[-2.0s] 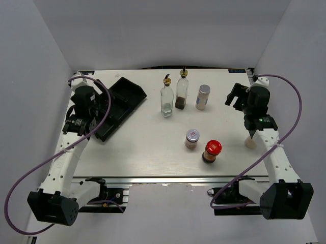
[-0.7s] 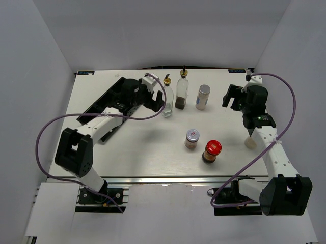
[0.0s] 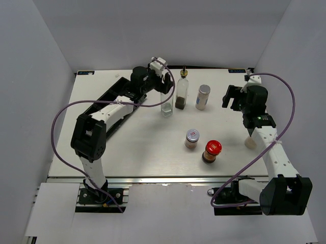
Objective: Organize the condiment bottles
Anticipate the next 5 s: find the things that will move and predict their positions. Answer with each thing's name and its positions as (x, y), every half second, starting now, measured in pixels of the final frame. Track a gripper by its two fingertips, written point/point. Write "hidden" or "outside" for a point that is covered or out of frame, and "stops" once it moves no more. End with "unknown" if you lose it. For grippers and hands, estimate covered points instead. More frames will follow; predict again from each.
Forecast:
clear glass bottle with gold spout: (167, 99) (163, 95) (142, 84) (125, 75) (121, 77) (118, 77) stops
robot's left gripper: (164, 76)/(174, 83) (163, 79)/(168, 82) (137, 66)/(144, 65) (107, 57)/(113, 53) (105, 64)/(110, 60) (105, 66)/(109, 62) (104, 68)/(111, 62) (104, 70)/(116, 60) (97, 59)/(112, 48) (153, 64)/(168, 71) (178, 70)/(191, 79)
robot's right gripper: (224, 98)/(241, 99) (225, 98)/(242, 99) (225, 98)/(242, 99) (226, 98)/(243, 100) (227, 97)/(245, 100) (228, 98)/(245, 101) (230, 99)/(247, 102) (229, 99)/(247, 102) (230, 96)/(248, 99) stops

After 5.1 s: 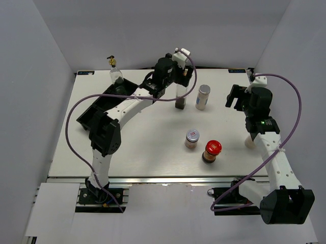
gold-spout glass bottle with dark contents: (182, 90) (182, 90) (176, 88) (154, 83) (138, 78) (130, 76) hidden hidden hidden (128, 81) (128, 81)
robot's left gripper: (178, 67)/(192, 75) (180, 72)/(187, 76) (177, 71)/(184, 74) (148, 67)/(155, 66) (120, 59)/(126, 55) (111, 61)/(117, 56) (114, 69)/(120, 65) (112, 75)/(124, 65) (110, 73)/(123, 63) (109, 67)/(125, 58) (138, 64)/(155, 65)
robot's right gripper: (228, 96)/(246, 98) (229, 95)/(247, 97) (229, 95)/(247, 98) (228, 96)/(246, 98) (227, 97)/(245, 99) (227, 98)/(245, 100) (227, 98)/(244, 100) (226, 99)/(244, 101) (222, 101)/(239, 101) (217, 103)/(233, 102) (223, 99)/(239, 100)

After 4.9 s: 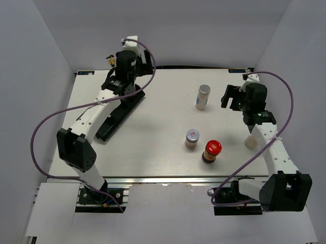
silver-lid shaker with blue label: (203, 97) (203, 97) (203, 97) (203, 96) (198, 95) (171, 96) (112, 99) (106, 98) stops
robot's left gripper: (134, 64)/(151, 64) (181, 80)/(193, 87) (196, 86)/(208, 95) (196, 86)/(209, 94) (200, 85)/(210, 89) (169, 76)/(182, 78) (97, 94)/(108, 88) (96, 91)/(106, 84) (99, 89)/(109, 84) (97, 91)/(108, 85) (94, 94)/(107, 85)
robot's right gripper: (222, 99)/(239, 100) (235, 95)/(251, 99) (237, 92)/(254, 96) (244, 88)/(262, 92) (244, 89)/(261, 93) (240, 91)/(256, 95) (240, 93)/(256, 98) (241, 93)/(257, 98) (243, 93)/(259, 99) (245, 95)/(262, 101) (252, 94)/(269, 103)

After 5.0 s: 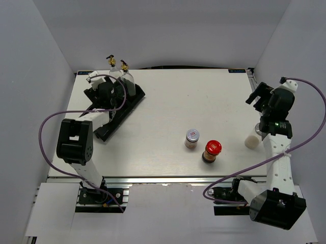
silver-lid shaker with beige powder: (256, 136) (256, 136) (256, 136) (253, 132) (234, 115) (192, 106) (184, 108) (185, 105) (183, 102) (163, 98) (125, 100)
robot's left gripper: (94, 94)/(107, 85) (88, 83)/(102, 73) (86, 79)/(101, 70) (95, 74)/(111, 66) (153, 82)/(166, 90) (180, 99)/(185, 112) (188, 99)/(190, 110) (188, 96)/(191, 106) (182, 91)/(189, 99) (162, 90)/(173, 96) (119, 92)/(132, 91)
robot's right gripper: (252, 94)/(269, 103) (259, 110)/(276, 120) (259, 118)/(274, 128) (256, 122)/(268, 131) (227, 97)/(240, 99) (180, 96)/(188, 90) (173, 98)/(180, 91) (172, 92)/(179, 87) (170, 87)/(181, 81) (182, 65)/(198, 62) (205, 82)/(221, 84)

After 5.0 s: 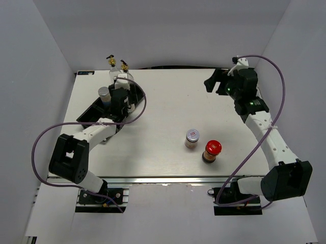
silver-lid shaker with beige powder: (126, 100) (117, 102) (115, 104) stops
robot's left gripper: (120, 92)/(133, 91) (106, 92)/(119, 89) (107, 96)/(118, 92) (105, 100)/(119, 95) (101, 99)/(116, 93) (106, 92)/(122, 87) (165, 105)/(179, 112) (202, 133)/(210, 147) (207, 138)/(216, 152) (208, 140)/(216, 155) (211, 141)/(217, 153)
robot's right gripper: (204, 82)/(220, 83) (214, 84)/(229, 86) (217, 84)/(233, 87) (218, 86)/(234, 89) (219, 89)/(234, 91) (219, 96)/(235, 100) (226, 110)/(241, 116) (227, 117)/(243, 123) stops

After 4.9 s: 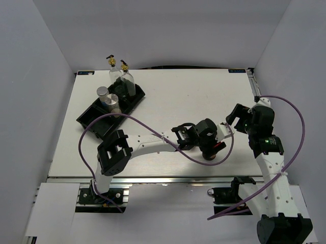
red-lid sauce jar: (212, 149) (211, 143) (207, 102) hidden hidden hidden hidden (90, 113) stops
robot's left gripper: (210, 141)/(217, 153) (208, 135)/(215, 147) (197, 91)/(209, 99) (123, 90)/(138, 88) (81, 106)/(94, 97) (79, 108)/(90, 99) (81, 112)/(91, 103) (81, 116)/(90, 107) (79, 114)/(91, 103) (72, 103)/(84, 91) (122, 90)/(138, 85)
robot's right gripper: (227, 117)/(243, 122) (229, 117)/(245, 123) (232, 116)/(248, 123) (229, 110)/(244, 116) (227, 110)/(242, 115) (226, 110)/(241, 116) (225, 112)/(240, 118) (226, 113)/(240, 119) (225, 113)/(240, 120) (225, 112)/(240, 118) (225, 111)/(240, 117)

